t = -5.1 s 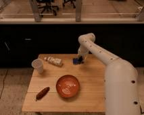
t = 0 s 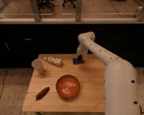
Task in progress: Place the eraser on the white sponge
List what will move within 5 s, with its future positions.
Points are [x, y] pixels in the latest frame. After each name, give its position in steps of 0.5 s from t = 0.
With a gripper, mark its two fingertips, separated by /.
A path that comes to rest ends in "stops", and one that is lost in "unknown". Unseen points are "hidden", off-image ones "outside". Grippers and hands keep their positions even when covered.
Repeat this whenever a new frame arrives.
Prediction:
black eraser: [81, 56] [81, 56] [80, 56] [79, 57] [78, 57] stops
robot's right gripper: [80, 59]/[79, 59] [80, 59]/[78, 58] [79, 59]/[78, 59] [78, 60]/[77, 59] [77, 61]/[76, 60] [76, 61]/[75, 61] [77, 62]/[76, 61] [79, 62]/[74, 61] [83, 63]/[71, 60] stops

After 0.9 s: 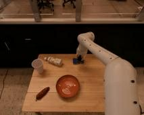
black eraser: [81, 56] [80, 56] [78, 57] stops
robot's right gripper: [79, 59]/[79, 59] [78, 59]/[78, 59] [77, 61]/[76, 60] [76, 61]/[75, 61] [77, 62]/[76, 61] [79, 62]/[75, 61] [82, 63]/[71, 60] [83, 63]/[71, 60] [83, 63]/[71, 60] [84, 62]/[72, 57] [87, 61]/[77, 54]

